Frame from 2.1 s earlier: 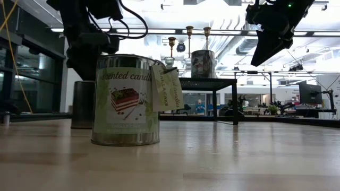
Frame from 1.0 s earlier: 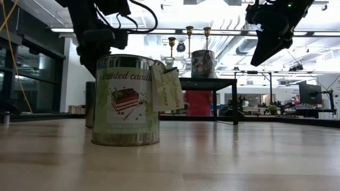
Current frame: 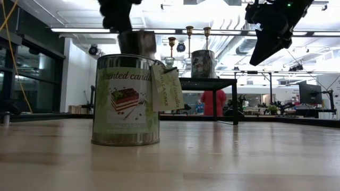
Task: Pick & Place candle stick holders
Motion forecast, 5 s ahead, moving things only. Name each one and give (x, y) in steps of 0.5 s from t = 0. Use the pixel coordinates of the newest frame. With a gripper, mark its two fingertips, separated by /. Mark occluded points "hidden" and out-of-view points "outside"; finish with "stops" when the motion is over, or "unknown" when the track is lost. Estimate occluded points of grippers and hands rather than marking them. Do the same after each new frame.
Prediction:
silver candle tin with brown tag: (138, 48) (147, 47) (155, 58) (165, 59) (168, 62) stops
robot's left gripper: (133, 41)/(133, 41) (138, 38)/(138, 38) (152, 50)/(152, 50) (160, 52)/(160, 52) (163, 55)/(163, 55) (164, 54)/(164, 54) (164, 54)/(166, 53) (162, 47)/(164, 46) (148, 42)/(150, 41) (142, 55)/(143, 55) (139, 58)/(139, 58)

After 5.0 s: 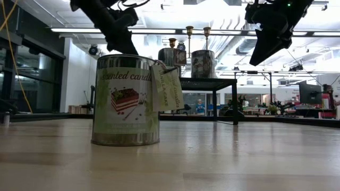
robot's left gripper: (139, 58)/(139, 58) (148, 59)/(148, 59) (153, 69)/(153, 69) (159, 66)/(159, 66) (161, 63)/(161, 63) (162, 61)/(162, 61) (162, 62)/(162, 62) (163, 64)/(163, 64) (153, 59)/(153, 59) (141, 56)/(141, 56) (133, 51)/(133, 51)

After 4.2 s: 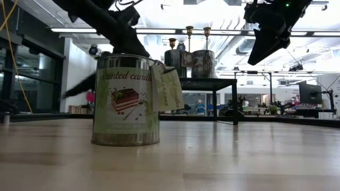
candle tin with green label: (126, 100) (126, 100) (126, 100) (126, 100) (126, 100) (126, 100) (126, 100) (126, 100) (123, 100) (114, 101) (109, 102)
robot's left gripper: (148, 56)/(148, 56) (135, 56)/(135, 56) (134, 53)/(134, 53) (131, 66)/(131, 66) (125, 63)/(125, 63) (130, 61)/(130, 61) (127, 63)/(127, 62) (128, 62)/(133, 50) (119, 81)/(124, 72) (105, 89)/(110, 83) (97, 94)/(101, 92)

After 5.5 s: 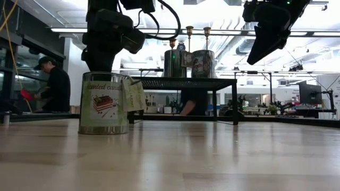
candle tin with green label: (105, 103) (105, 103) (106, 103) (107, 103) (107, 103) (108, 103) (108, 103) (109, 103) (113, 98) (123, 65) (132, 51)
robot's left gripper: (96, 95)/(99, 94) (99, 96)/(101, 95) (100, 96)/(102, 95) (102, 95)/(103, 95) (102, 97)/(102, 96) (101, 97)/(101, 97) (101, 97)/(101, 97) (102, 93)/(102, 93) (111, 78)/(111, 78) (119, 53)/(119, 53) (132, 29)/(132, 29)

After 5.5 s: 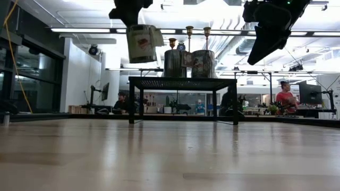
candle tin with green label: (141, 44) (145, 56) (148, 60) (151, 63) stops
robot's left gripper: (135, 35)/(135, 35) (138, 46)/(138, 46) (141, 56)/(141, 56) (146, 57)/(146, 57) (148, 59)/(148, 59) (145, 58)/(148, 57) (143, 43)/(147, 41) (146, 17)/(150, 14) (128, 33)/(129, 27) (111, 38)/(109, 31) (105, 47)/(103, 40)
robot's right gripper: (249, 63)/(250, 64) (249, 63)/(250, 64) (249, 63)/(250, 64) (249, 63)/(250, 64) (249, 63)/(250, 64) (249, 63)/(250, 64) (249, 63)/(250, 64) (251, 64)/(251, 65) (250, 33)/(248, 39) (250, 8)/(246, 16) (252, 25)/(248, 31)

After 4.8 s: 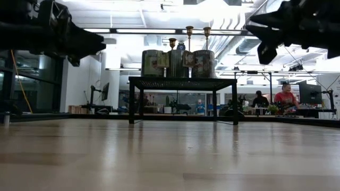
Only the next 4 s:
robot's left gripper: (106, 49)/(104, 42) (106, 46)/(104, 40) (109, 36)/(108, 30) (109, 41)/(107, 36) (104, 61)/(102, 58) (88, 60)/(84, 56) (88, 48)/(84, 43) stops
robot's right gripper: (248, 20)/(245, 26) (255, 24)/(250, 30) (249, 33)/(246, 38) (248, 37)/(245, 42) (248, 37)/(245, 42) (248, 37)/(245, 42) (252, 34)/(249, 38) (268, 8)/(264, 14) (273, 4)/(268, 10)

